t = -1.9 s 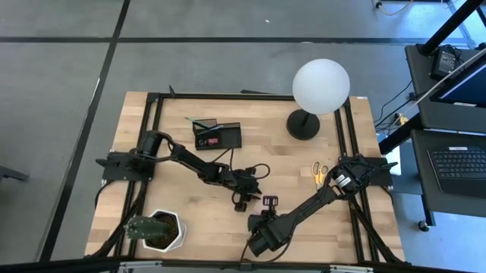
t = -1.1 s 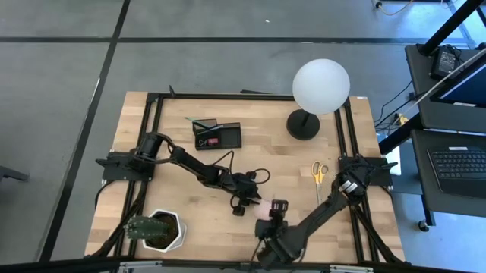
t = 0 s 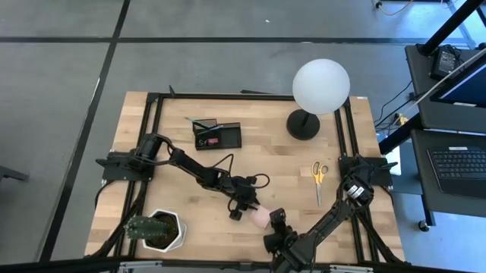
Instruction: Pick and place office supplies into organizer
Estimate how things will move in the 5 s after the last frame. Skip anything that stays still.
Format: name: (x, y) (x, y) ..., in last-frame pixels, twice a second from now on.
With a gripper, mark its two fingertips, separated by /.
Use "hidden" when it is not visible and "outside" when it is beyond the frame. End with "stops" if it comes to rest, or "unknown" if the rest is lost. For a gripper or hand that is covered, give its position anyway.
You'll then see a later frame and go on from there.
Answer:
robot's right gripper: (275, 224)/(272, 216) (272, 220)/(269, 213) (268, 217)/(266, 209) (267, 220)/(264, 213) (264, 229)/(261, 221) (258, 233)/(256, 224) (258, 230)/(257, 223) (258, 227)/(258, 223) stops

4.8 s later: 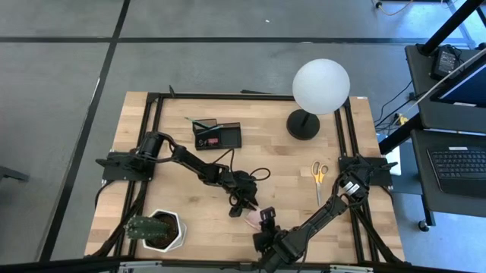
robot's right gripper: (262, 226)/(261, 222) (262, 225)/(261, 221) (260, 224)/(260, 219) (262, 228)/(260, 216) (264, 226)/(261, 215) (266, 228)/(262, 217) (270, 226)/(264, 216) (264, 221)/(260, 213) (258, 218)/(255, 211) stops

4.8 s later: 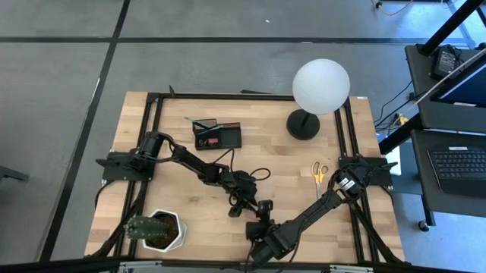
pink sticky note pad: (257, 214) (258, 213) (260, 211) (260, 202) (254, 174) (240, 148) (233, 138) stops
robot's left gripper: (253, 209)/(252, 212) (253, 208)/(252, 212) (252, 207)/(250, 211) (244, 192)/(242, 197) (226, 164)/(224, 170) (209, 153)/(209, 159) (203, 148)/(203, 154) stops
robot's right gripper: (254, 221)/(255, 212) (257, 218)/(257, 213) (259, 216)/(259, 216) (263, 205)/(263, 205) (258, 177)/(258, 177) (243, 152)/(242, 152) (233, 141)/(233, 140) (230, 137)/(230, 137) (230, 134)/(229, 134) stops

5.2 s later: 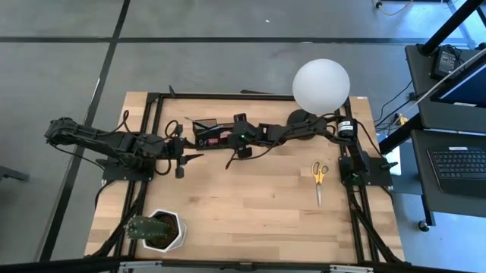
robot's right gripper: (230, 135)/(230, 131) (228, 139)/(227, 132) (229, 144)/(227, 138) (249, 153)/(252, 146) (291, 159)/(296, 154) (303, 171)/(309, 166) (318, 165)/(325, 164) (315, 168)/(323, 167) (311, 171)/(323, 169) stops

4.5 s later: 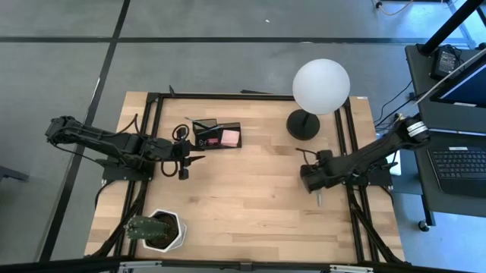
yellow-handled scissors: (319, 180) (318, 180) (317, 180) (309, 181) (277, 187) (245, 193) (226, 197) (224, 196) (221, 196) stops
robot's left gripper: (205, 151)/(205, 156) (205, 151)/(205, 156) (205, 151)/(205, 156) (205, 151)/(205, 156) (205, 151)/(205, 156) (205, 150)/(206, 155) (211, 161)/(210, 166) (231, 182)/(228, 190) (240, 193)/(236, 202) (239, 189)/(237, 198) (236, 192)/(234, 199)
robot's right gripper: (316, 171)/(325, 171) (315, 170)/(324, 171) (314, 171)/(323, 172) (313, 172)/(321, 170) (311, 173)/(316, 170) (276, 185)/(279, 181) (267, 179)/(269, 174) (267, 174)/(269, 169) stops

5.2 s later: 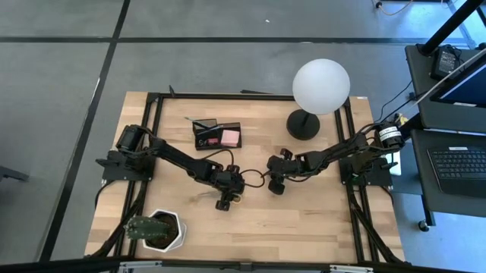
yellow-handled scissors: (220, 194) (218, 191) (216, 187) (217, 161) (214, 125) (208, 112) (210, 115) (212, 117) stops
robot's left gripper: (236, 192)/(234, 198) (235, 195)/(234, 198) (233, 193)/(232, 196) (236, 166)/(235, 170) (227, 120)/(228, 124) (216, 101)/(217, 105) (220, 106)/(221, 109) (222, 111)/(224, 114) (222, 110)/(225, 116) (217, 113)/(221, 121) (210, 129)/(211, 137)
robot's right gripper: (267, 174)/(269, 169) (267, 174)/(269, 169) (267, 174)/(269, 169) (267, 174)/(268, 169) (266, 171)/(268, 166) (265, 171)/(267, 166) (264, 171)/(265, 166) (264, 171)/(265, 166) (264, 171)/(265, 166) (264, 171)/(266, 166) (260, 168)/(261, 162)

